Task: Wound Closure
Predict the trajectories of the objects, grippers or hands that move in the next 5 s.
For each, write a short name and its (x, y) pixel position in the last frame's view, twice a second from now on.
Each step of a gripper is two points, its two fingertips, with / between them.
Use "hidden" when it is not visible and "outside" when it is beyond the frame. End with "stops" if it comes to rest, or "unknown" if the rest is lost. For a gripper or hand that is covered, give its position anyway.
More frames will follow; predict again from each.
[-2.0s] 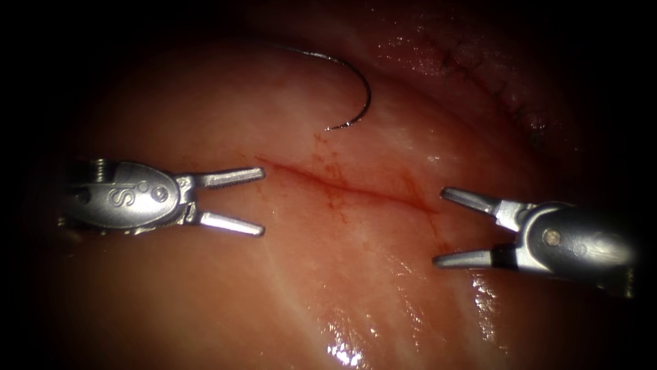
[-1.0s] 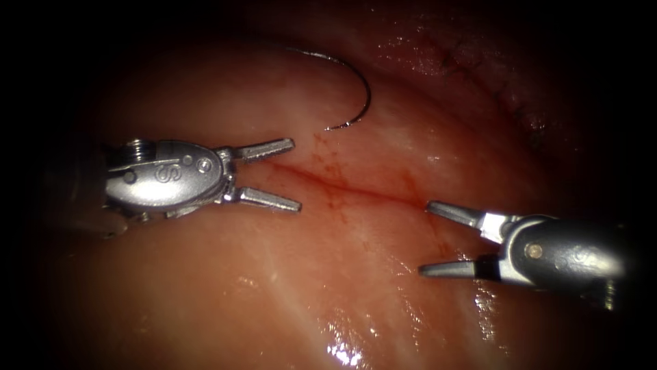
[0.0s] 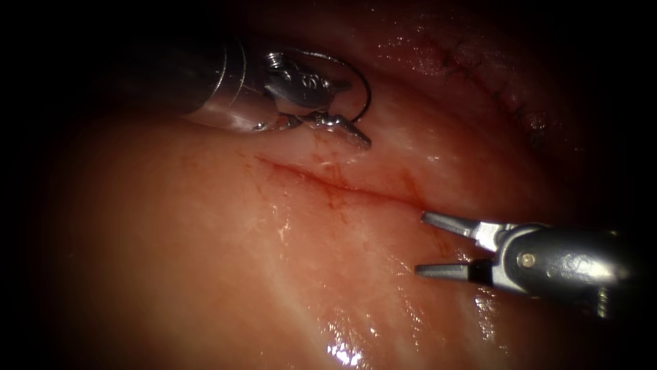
curved suture needle: (346, 88) (344, 96) (343, 105) (328, 115) (325, 125) (333, 137) (345, 146) (348, 151) (349, 155) (350, 159) (328, 164)
green suture thread: (259, 39) (270, 34) (281, 29) (283, 24) (291, 30) (293, 29) (308, 35) (298, 42) (283, 50) (267, 57) (241, 75)
left gripper: (348, 86)/(370, 145) (338, 113)/(352, 156) (327, 139)/(335, 166) (306, 165)/(309, 182) (296, 178)/(299, 195) (304, 186)/(308, 204) (316, 192)/(319, 210) (313, 176)/(312, 208) (306, 154)/(300, 204) (299, 133)/(289, 200) (321, 144)/(307, 210)
right gripper: (422, 217)/(415, 270) (427, 210)/(418, 265) (433, 203)/(421, 259) (439, 188)/(422, 252) (416, 114)/(408, 166) (378, 91)/(371, 136) (356, 91)/(345, 131) (351, 93)/(342, 128) (349, 95)/(344, 125) (347, 96)/(346, 122) (324, 101)/(324, 127)

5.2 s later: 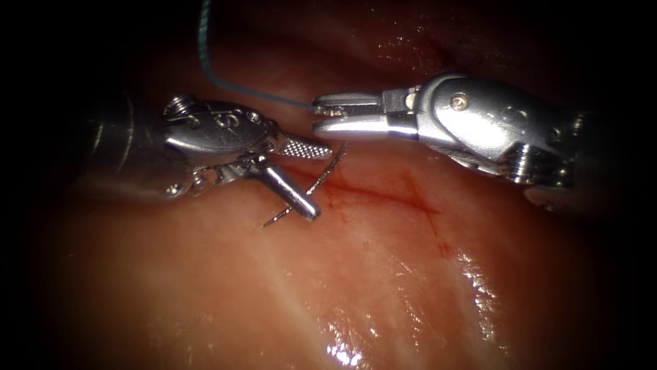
curved suture needle: (317, 166) (316, 183) (315, 177) (315, 172) (315, 164) (318, 157) (323, 154) (324, 157) (324, 161) (362, 148) (372, 125)
green suture thread: (229, 83) (202, 100) (171, 133) (140, 166) (115, 193) (126, 195) (134, 192) (131, 217) (126, 250) (187, 260) (293, 207)
left gripper: (333, 152)/(317, 216) (344, 186)/(325, 238) (345, 186)/(333, 225) (347, 185)/(340, 211) (350, 182)/(347, 196) (356, 173)/(354, 188) (364, 168)/(361, 184) (368, 167)/(365, 182) (371, 166)/(368, 180) (326, 128)/(330, 196) (291, 141)/(297, 200)
right gripper: (313, 103)/(313, 129) (305, 126)/(308, 152) (308, 111)/(310, 158) (311, 96)/(312, 163) (314, 85)/(312, 170) (329, 69)/(311, 144) (321, 76)/(302, 147) (318, 85)/(303, 136) (318, 92)/(308, 119) (350, 82)/(342, 105) (353, 58)/(347, 82)

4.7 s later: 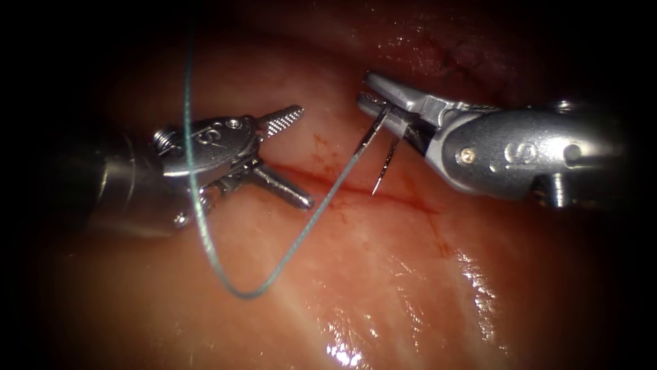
curved suture needle: (381, 141) (366, 115) (347, 109) (345, 108) (345, 107) (346, 107) (346, 106) (317, 112) (285, 116) (284, 123) (284, 126)
green suture thread: (218, 262) (343, 170) (295, 149) (293, 150) (292, 148) (292, 146) (292, 144) (260, 165) (197, 235) (195, 253) (195, 258)
left gripper: (303, 109)/(311, 205) (282, 162)/(287, 196) (302, 187)/(303, 197) (299, 191)/(300, 201) (298, 194)/(299, 204) (298, 196)/(298, 206) (298, 198)/(298, 209) (292, 200)/(292, 212) stops
right gripper: (365, 76)/(358, 100) (345, 45)/(340, 71) (333, 44)/(327, 65) (330, 42)/(323, 63) (330, 41)/(324, 62) (330, 40)/(324, 61) (330, 39)/(324, 60) (300, 51)/(297, 71) (262, 64)/(260, 82) (258, 72)/(256, 90) (257, 75)/(256, 93)

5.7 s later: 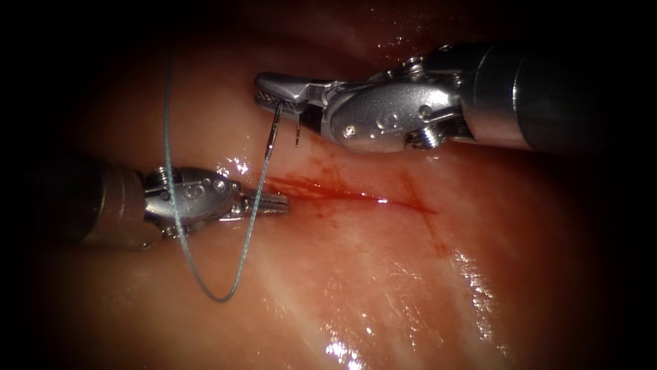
curved suture needle: (283, 129) (286, 166) (288, 203) (293, 208) (300, 190) (308, 166) (311, 150) (309, 144) (306, 138) (304, 132) (302, 127)
green suture thread: (194, 264) (218, 255) (242, 245) (259, 244) (271, 244) (284, 230) (288, 216) (281, 203) (273, 191) (266, 164) (261, 118)
right gripper: (256, 79)/(255, 98) (258, 124)/(256, 142) (260, 169)/(258, 186) (267, 170)/(264, 188) (277, 144)/(274, 162) (287, 122)/(283, 140) (291, 106)/(287, 125) (288, 100)/(284, 118) (284, 93)/(280, 112) (282, 86)/(278, 104) (281, 77)/(278, 94)

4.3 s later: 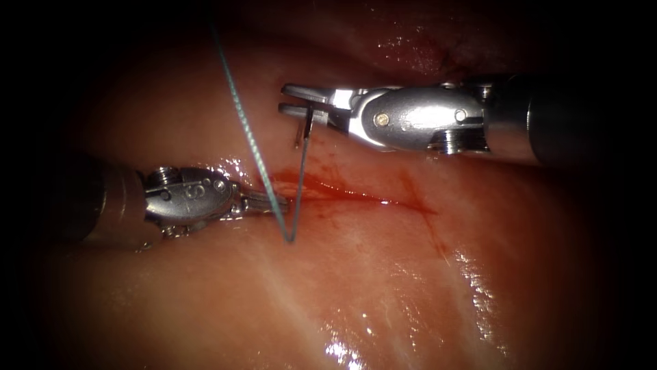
curved suture needle: (305, 135) (303, 129) (300, 123) (300, 122) (299, 121) (297, 121) (295, 121) (293, 134) (288, 147) (291, 169) (292, 165)
green suture thread: (268, 183) (263, 136) (258, 90) (247, 108) (241, 127) (258, 81) (275, 35) (270, 29) (273, 34) (291, 46) (295, 45)
right gripper: (282, 89)/(278, 108) (281, 81)/(278, 98) (280, 72)/(277, 88) (280, 67)/(276, 85) (279, 65)/(275, 83) (278, 64)/(275, 81) (276, 63)/(274, 79) (273, 73)/(270, 89) (269, 90)/(266, 107) (263, 112)/(259, 131) (278, 87)/(267, 126)

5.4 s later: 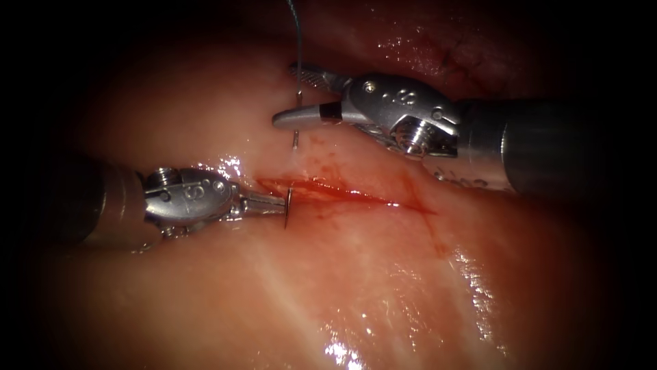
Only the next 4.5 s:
curved suture needle: (294, 161) (292, 174) (290, 187) (288, 200) (292, 181) (294, 168) (295, 164) (296, 162) (294, 190) (284, 205)
green suture thread: (298, 44) (274, 54) (250, 64) (226, 74) (271, 59) (295, 51) (302, 49) (307, 49) (293, 52) (271, 74)
left gripper: (288, 200)/(288, 212) (289, 201)/(289, 212) (290, 202)/(289, 213) (291, 202)/(289, 214) (291, 203)/(290, 222) (288, 207)/(289, 251) (296, 189)/(298, 261) (316, 171)/(317, 248) (315, 219)/(314, 255) (304, 247)/(300, 268)
right gripper: (289, 68)/(273, 122) (279, 89)/(266, 138) (268, 111)/(259, 154) (257, 133)/(253, 170) (342, 97)/(340, 139) (388, 91)/(386, 133) (395, 102)/(391, 146) (394, 109)/(389, 153) (395, 114)/(390, 158) (390, 121)/(386, 167)

